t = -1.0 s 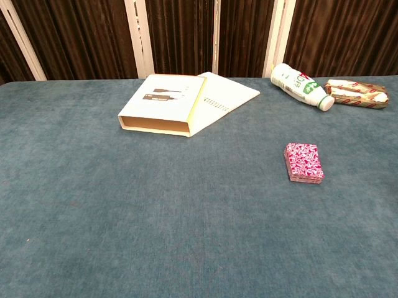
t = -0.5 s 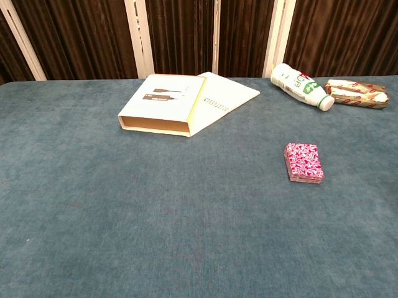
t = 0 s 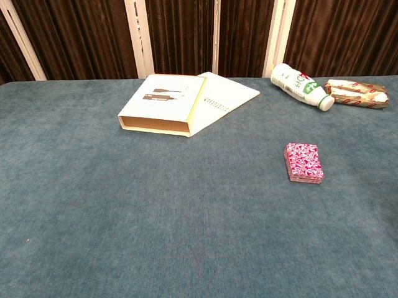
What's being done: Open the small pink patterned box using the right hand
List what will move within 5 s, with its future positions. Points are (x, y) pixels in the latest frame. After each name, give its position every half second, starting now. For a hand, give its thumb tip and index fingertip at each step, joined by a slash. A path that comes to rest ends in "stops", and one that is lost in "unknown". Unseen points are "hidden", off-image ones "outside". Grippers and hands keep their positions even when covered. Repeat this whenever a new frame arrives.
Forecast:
pink patterned card stack: (304, 161) (304, 161) (304, 161) (304, 161) (304, 161) (304, 161) (303, 161) (307, 150) (340, 149) (341, 159) (326, 158)
pink patterned card stack: (303, 163) (303, 163) (303, 163) (303, 163) (303, 163) (303, 163) (302, 163) (306, 153) (338, 152) (340, 162) (340, 161)
right robot hand: outside (355, 185)/(325, 115) (315, 188)/(292, 128) (308, 187)/(289, 136) (308, 186)/(293, 143) (308, 181)/(297, 143) (308, 182)/(298, 145) (313, 171)/(302, 132) (345, 171)/(335, 131) (348, 180)/(335, 142) (348, 173)/(331, 137)

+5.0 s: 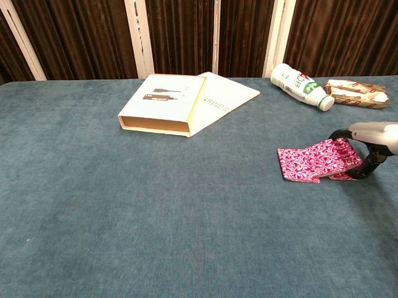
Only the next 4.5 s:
pink patterned card stack: (326, 158) (326, 161) (325, 162) (325, 162) (327, 163) (330, 159) (352, 149) (387, 148) (392, 162) (389, 167)
right robot hand: (348, 173)/(331, 137) (354, 183)/(336, 144) (347, 186)/(328, 142) (337, 182)/(319, 139) (328, 181)/(314, 145) (326, 177)/(314, 143) (351, 168)/(337, 133) (387, 168)/(371, 131) (397, 176)/(385, 134) (397, 174)/(397, 127)

